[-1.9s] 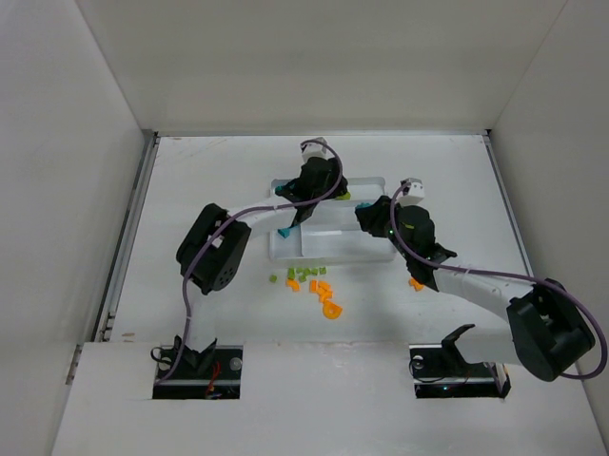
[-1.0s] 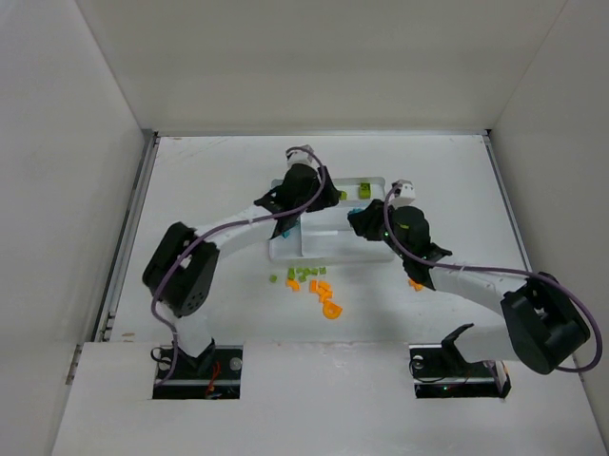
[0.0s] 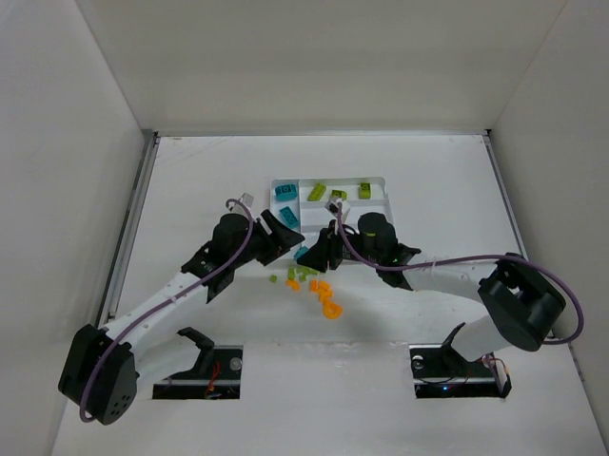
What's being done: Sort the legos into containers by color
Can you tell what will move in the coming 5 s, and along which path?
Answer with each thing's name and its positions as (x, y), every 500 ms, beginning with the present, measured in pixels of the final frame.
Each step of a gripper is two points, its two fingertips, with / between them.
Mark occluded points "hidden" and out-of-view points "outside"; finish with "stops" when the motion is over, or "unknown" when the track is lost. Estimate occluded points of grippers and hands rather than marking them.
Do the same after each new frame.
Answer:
teal square brick: (302, 254) (301, 256) (300, 256) (285, 245) (269, 235) (262, 231) hidden hidden hidden (290, 247) (290, 247)
lime green square brick: hidden hidden hidden hidden hidden (312, 236) (347, 195) hidden (354, 191) stops
robot's left gripper: (289, 247)/(302, 237) (297, 253)/(307, 246) (297, 251)/(305, 246) (292, 248)/(299, 243) (283, 243)/(290, 238) (263, 232)/(271, 227) (276, 232)/(286, 228) (276, 233)/(286, 230) (280, 225)/(291, 223) (278, 230)/(297, 229) (285, 227)/(294, 227)
robot's right gripper: (297, 260)/(302, 255) (297, 260)/(302, 255) (297, 259)/(302, 254) (296, 258)/(302, 252) (295, 257)/(300, 252) (309, 233)/(316, 230) (345, 190)/(354, 191) (348, 178)/(362, 181) (357, 202)/(367, 203) (349, 231)/(357, 231) (330, 290)/(334, 288)

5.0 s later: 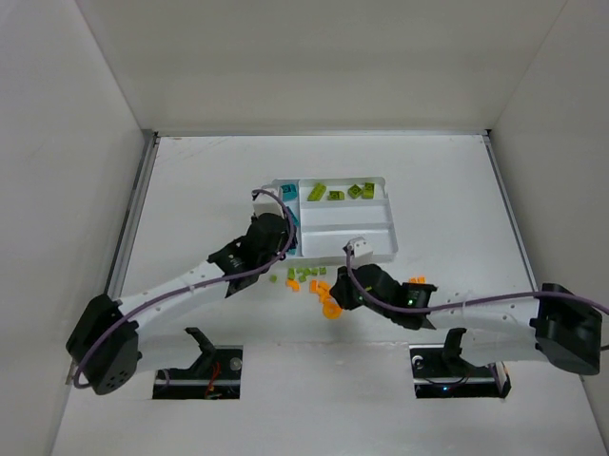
thin orange curved piece: (325, 296) hidden hidden hidden hidden hidden hidden (329, 222) stops
robot's left gripper: (285, 227)/(294, 227) (281, 265)/(296, 265) (274, 263)/(291, 262) (273, 270)/(293, 270) (277, 278)/(293, 279) (278, 284)/(296, 287) (280, 284)/(299, 287) (284, 282)/(301, 284) (288, 281)/(301, 283) (284, 283)/(302, 286) (288, 290)/(306, 294)
robot's right gripper: (330, 290)/(334, 288) (317, 299)/(334, 292) (318, 300)/(336, 291) (319, 296)/(332, 290) (335, 251)/(348, 249) (327, 221)/(339, 220) (322, 211)/(340, 211) (329, 214)/(348, 213) (338, 229)/(357, 228) (338, 258)/(358, 254) (335, 264)/(355, 260)

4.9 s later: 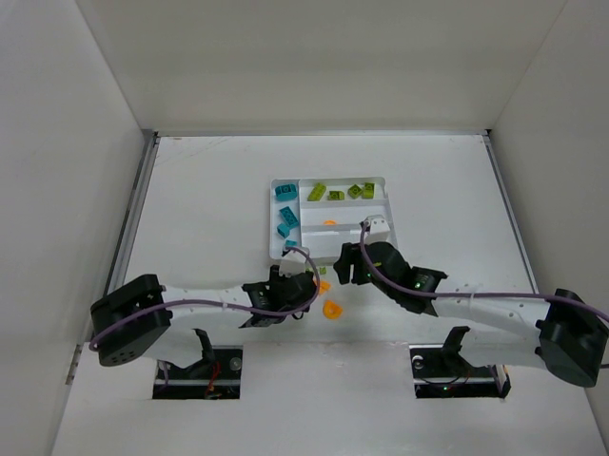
robot's left gripper: (288, 290)/(306, 294) (295, 290)/(307, 293) (295, 291)/(303, 293) (290, 290)/(304, 293) (294, 302)/(306, 305) (296, 301)/(302, 302) (313, 235)/(319, 235) (319, 213)/(325, 213) (308, 214)/(324, 214) (274, 241)/(289, 241) (266, 269)/(282, 270)
robot's right gripper: (335, 264)/(355, 260) (336, 263)/(356, 259) (337, 264)/(357, 260) (337, 265)/(358, 261) (337, 265)/(358, 261) (343, 272)/(358, 268) (345, 287)/(354, 285) (340, 303)/(354, 299) (331, 310)/(343, 304) (329, 310)/(335, 307) (330, 303)/(333, 301)

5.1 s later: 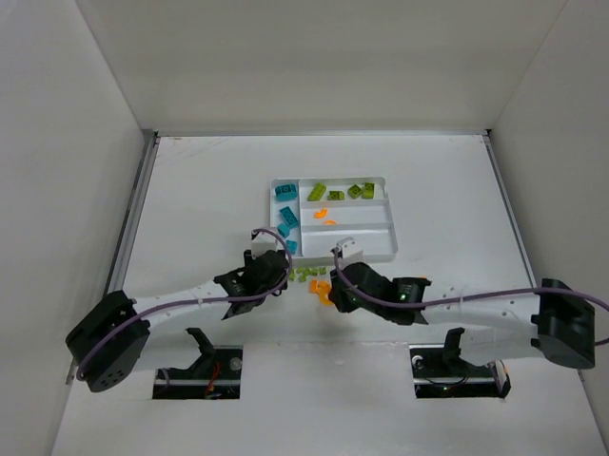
large orange rounded piece: (327, 296) (341, 238) (343, 210) (340, 217) stops
orange elbow piece: (420, 283) hidden (420, 283) (420, 283) (420, 283) (420, 283) (419, 283) (409, 284) (388, 289) hidden hidden
small orange brick: hidden hidden (412, 281) (412, 281) (412, 281) (412, 281) (412, 280) (403, 281) (382, 285) hidden hidden
robot's left gripper: (265, 271)/(282, 272) (272, 275)/(281, 276) (276, 276)/(281, 276) (295, 258)/(301, 259) (317, 241)/(322, 242) (314, 243)/(331, 246) (306, 246)/(325, 250) (295, 249)/(314, 253) (298, 255)/(315, 259) (300, 262)/(317, 267) (298, 271)/(316, 276)
robot's right gripper: (331, 294)/(334, 293) (346, 232)/(350, 231) (346, 208)/(349, 208) (343, 207)/(353, 207) (380, 233)/(384, 234) (412, 261)/(426, 270) (422, 274)/(431, 281) (415, 275)/(421, 279) (378, 285)/(385, 288) (370, 283)/(381, 285) (377, 287)/(390, 290)

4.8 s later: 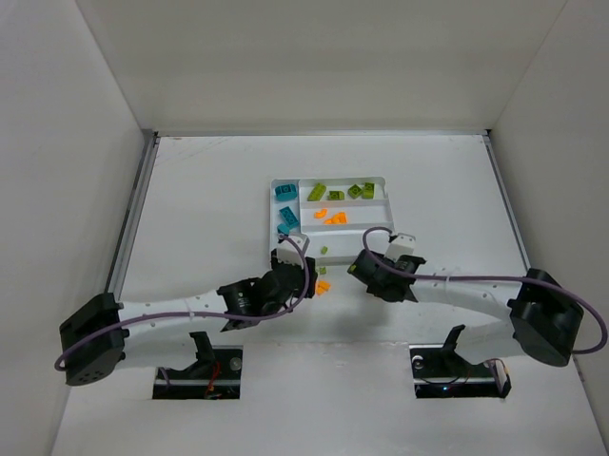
robot's left gripper: (299, 268)/(316, 273) (293, 268)/(312, 273) (285, 272)/(304, 276) (280, 274)/(296, 276) (279, 277)/(295, 279) (283, 275)/(297, 276) (286, 274)/(296, 276) (288, 276)/(294, 277) (303, 252)/(310, 253) (319, 232)/(325, 233) (315, 238)/(330, 240)
robot's right gripper: (378, 285)/(390, 289) (372, 288)/(384, 291) (375, 286)/(382, 289) (372, 258)/(380, 260) (354, 208)/(361, 210) (350, 210)/(356, 212) (347, 206)/(361, 211) (348, 234)/(361, 236) (364, 255)/(374, 257) (370, 268)/(385, 271) (367, 278)/(379, 280)

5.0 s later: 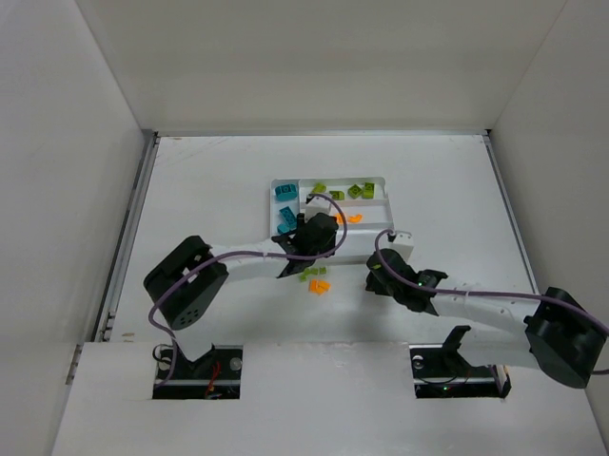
tiny light green piece: (302, 278) hidden hidden hidden hidden hidden hidden hidden (312, 248) stops
robot's left gripper: (314, 237)/(330, 240) (301, 264)/(317, 267) (295, 279)/(311, 282) (293, 278)/(308, 280) (300, 276)/(309, 277) (298, 272)/(305, 273) (308, 241)/(315, 242) (302, 239)/(316, 239) (279, 263)/(293, 263) (279, 269)/(295, 269) (280, 268)/(297, 268)
robot's right gripper: (368, 279)/(378, 280) (370, 280)/(373, 280) (359, 234)/(362, 234) (352, 210)/(356, 211) (348, 211)/(363, 214) (340, 266)/(347, 265) (336, 283)/(341, 282) (328, 292)/(336, 290) (322, 289)/(332, 286) (322, 289)/(332, 285) (328, 284)/(331, 283)

